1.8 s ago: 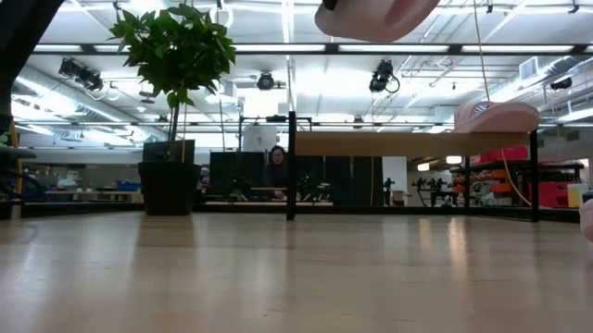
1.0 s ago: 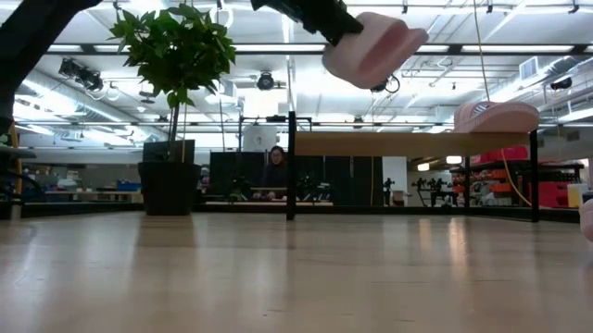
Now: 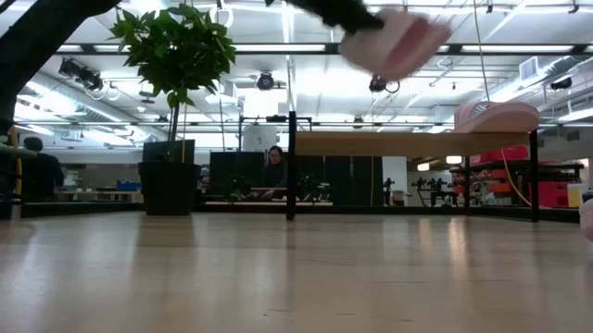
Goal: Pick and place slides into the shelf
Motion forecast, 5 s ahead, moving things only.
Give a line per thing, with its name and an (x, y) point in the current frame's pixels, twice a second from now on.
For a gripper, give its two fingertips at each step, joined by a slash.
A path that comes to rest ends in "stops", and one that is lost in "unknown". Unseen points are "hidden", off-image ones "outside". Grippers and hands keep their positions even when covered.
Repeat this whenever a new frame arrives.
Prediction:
pink slide sandal: (394, 43) (380, 7) (406, 26) (413, 62) (405, 16) (375, 14) (375, 15) (375, 16) (378, 13) (382, 9) (391, 12)
robot's left gripper: (384, 21)/(383, 21) outside (416, 14)/(417, 14) (420, 40)/(421, 40) outside outside outside outside outside outside outside

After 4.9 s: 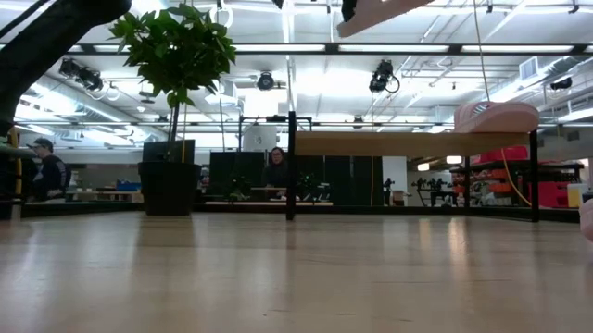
pink slide sandal: (385, 6) (415, 35) (428, 58) (424, 79) (422, 92) (429, 85) (430, 80) (427, 83) (421, 93) (424, 97) (431, 102)
robot's right gripper: outside (441, 2)/outside (439, 27)/(438, 25) (421, 45)/(420, 43) (421, 64)/(420, 62) (433, 48)/(432, 46) (435, 45)/(434, 44) (431, 46)/(430, 45) (421, 64)/(420, 63) (423, 71)/(422, 70) (430, 81)/(430, 81)

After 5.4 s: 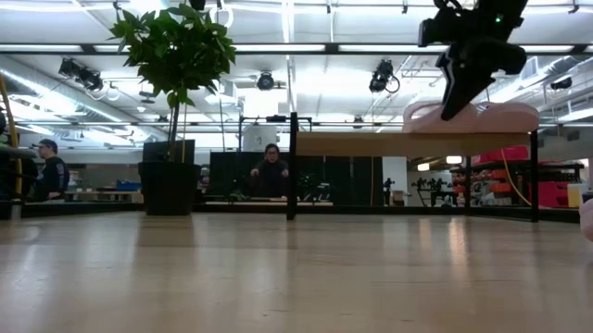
pink slide sandal: (440, 117) (449, 113) (453, 112) (453, 114) (444, 103) (445, 113) (446, 115) (446, 115) (448, 116) stops
pink slide sandal with striped strap: (498, 117) (506, 117) stops
robot's right gripper: (446, 122)/(445, 121) (450, 102)/(448, 101) (459, 104)/(456, 103) (475, 107)/(468, 106) (465, 75)/(458, 75) (463, 78)/(457, 79) (450, 77)/(442, 79) (441, 98)/(434, 97) (441, 108)/(436, 106) (456, 109)/(452, 108) (463, 108)/(458, 108)

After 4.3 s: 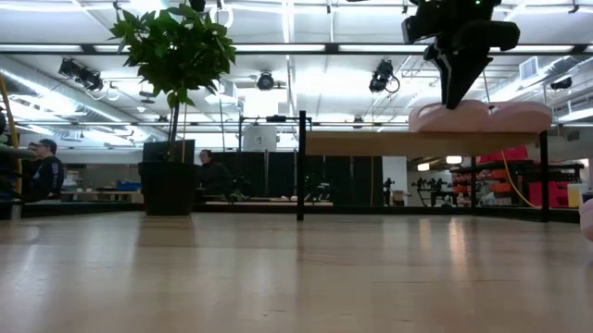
pink slide sandal: (587, 220) (587, 220) (587, 220) (587, 220) (587, 220) (587, 220) (587, 220) (587, 220) (587, 220) (587, 225) (587, 233)
robot's left gripper: outside outside outside outside outside outside (289, 3)/outside (277, 16)/(279, 5) (269, 26)/(271, 15) stops
robot's right gripper: (450, 109)/(446, 108) (459, 108)/(455, 108) (467, 95)/(461, 95) (514, 41)/(509, 49) outside outside outside outside outside outside outside

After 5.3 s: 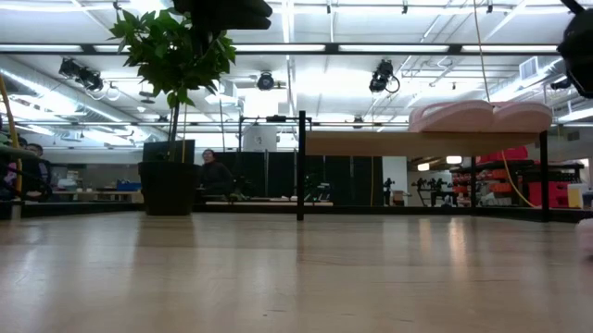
pink slide sandal: (587, 238) (542, 169) (498, 100) (454, 31) (396, 14) (372, 15) (366, 14) (362, 14) (359, 13) (354, 15) (344, 19)
robot's left gripper: (269, 26)/(270, 16) (269, 26)/(271, 16) (269, 25)/(271, 16) (269, 24)/(271, 17) (278, 21)/(281, 10) (290, 4)/outside (309, 24)/outside (310, 25)/(316, 1) (312, 19)/(314, 11) stops
robot's right gripper: outside (579, 21)/(579, 24) outside (447, 1)/(446, 3) outside outside outside outside outside outside (372, 0)/(377, 7)

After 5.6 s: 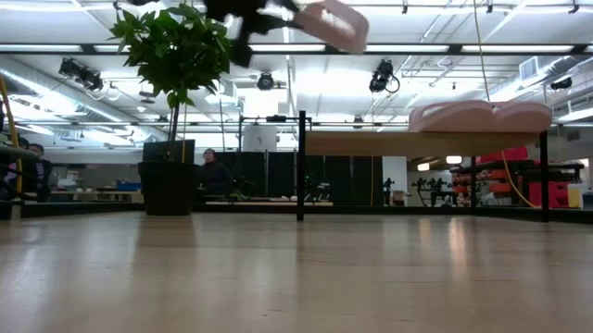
pink slide sandal: (332, 24) (354, 41) (376, 80) (376, 91) (371, 97) (386, 95) (397, 93) (397, 98) (394, 107) stops
robot's left gripper: (305, 21)/(307, 14) (342, 34)/(343, 28) (358, 66)/(359, 59) (359, 83)/(361, 77) (349, 89)/(351, 84) (388, 87)/(390, 81) (393, 88)/(395, 83) (381, 88)/(384, 83) (379, 96)/(382, 91) (380, 99)/(383, 93) (382, 102)/(388, 91)
robot's right gripper: outside outside/(429, 0) (436, 6)/(438, 10) outside outside/(473, 3) outside outside outside outside stops

